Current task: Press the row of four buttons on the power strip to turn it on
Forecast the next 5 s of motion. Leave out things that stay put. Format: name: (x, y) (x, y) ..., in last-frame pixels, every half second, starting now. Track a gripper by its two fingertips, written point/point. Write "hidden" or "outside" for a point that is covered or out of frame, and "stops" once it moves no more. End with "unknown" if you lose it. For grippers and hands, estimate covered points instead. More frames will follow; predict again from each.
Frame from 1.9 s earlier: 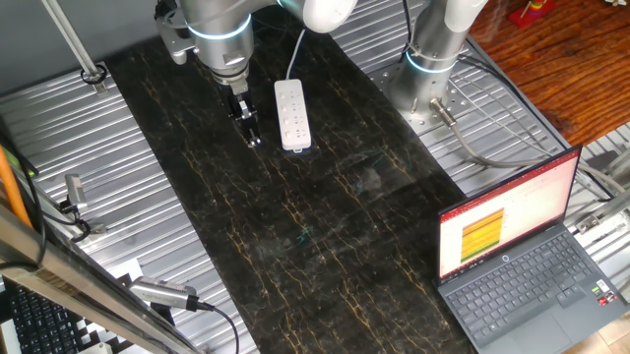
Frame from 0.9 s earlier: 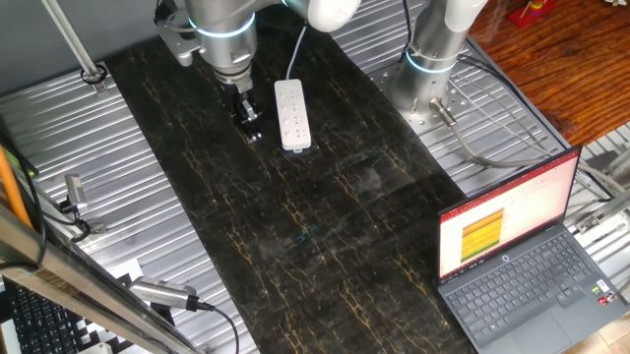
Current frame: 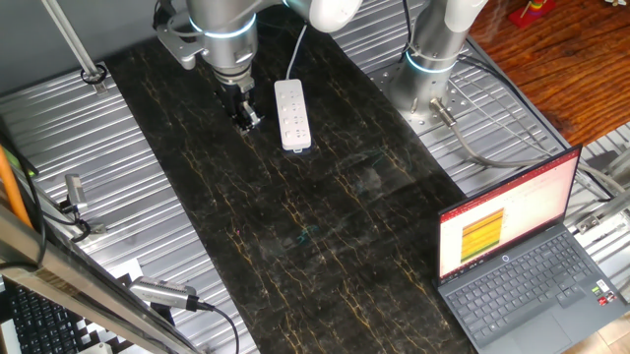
gripper: (242, 130)/(242, 130) (242, 130)/(242, 130) (243, 129)/(243, 129) (243, 130)/(243, 130) (243, 130)/(243, 130) (243, 130)/(243, 130) (242, 130)/(242, 130) (242, 129)/(242, 129) (245, 126)/(245, 126) (260, 105)/(260, 105) (271, 98)/(271, 98)

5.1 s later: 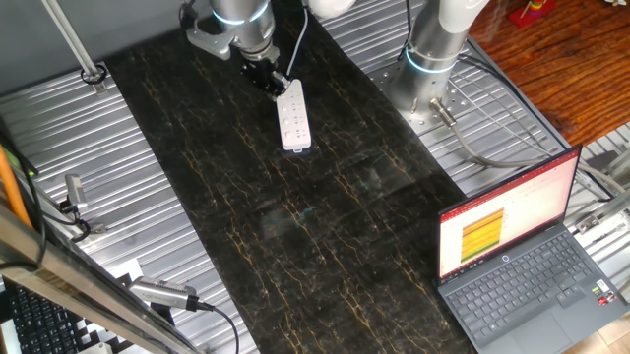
gripper: (272, 97)/(272, 97) (278, 95)/(278, 95) (281, 88)/(281, 88) (283, 88)/(283, 88) (284, 89)/(284, 89) (283, 89)/(283, 89) (284, 88)/(284, 88) (283, 89)/(283, 89) stops

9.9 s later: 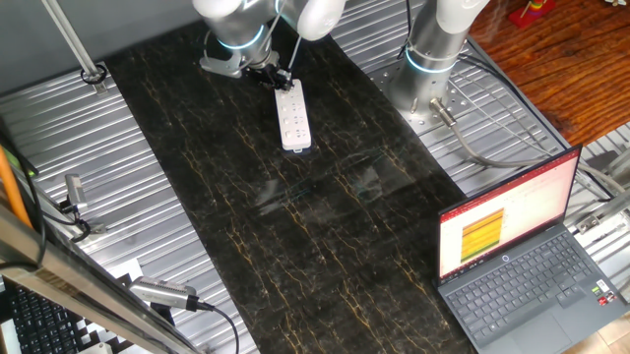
gripper: (285, 90)/(272, 87) (284, 90)/(271, 87) (283, 90)/(270, 87) (282, 91)/(269, 88) (281, 92)/(268, 90) (280, 94)/(266, 91) (279, 88)/(265, 86) (274, 92)/(261, 89) (274, 97)/(261, 94) (276, 98)/(263, 96) (281, 102)/(267, 99)

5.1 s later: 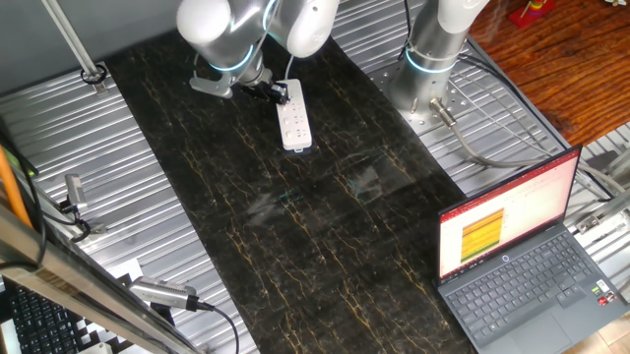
gripper: (281, 103)/(267, 100) (278, 102)/(272, 100) (283, 103)/(269, 100) (283, 104)/(270, 101) (282, 106)/(269, 103) (280, 102)/(266, 99) (281, 111)/(268, 107) (282, 116)/(269, 112) stops

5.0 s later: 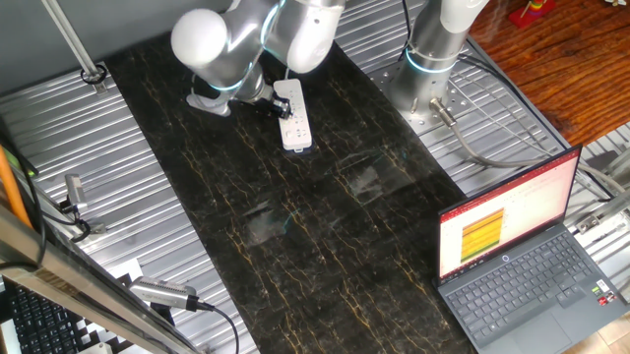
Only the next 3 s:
gripper: (283, 116)/(270, 112) (285, 123)/(272, 119) (287, 129)/(274, 124) (287, 130)/(274, 125) (286, 131)/(273, 126) (291, 121)/(278, 116) (303, 111)/(296, 108)

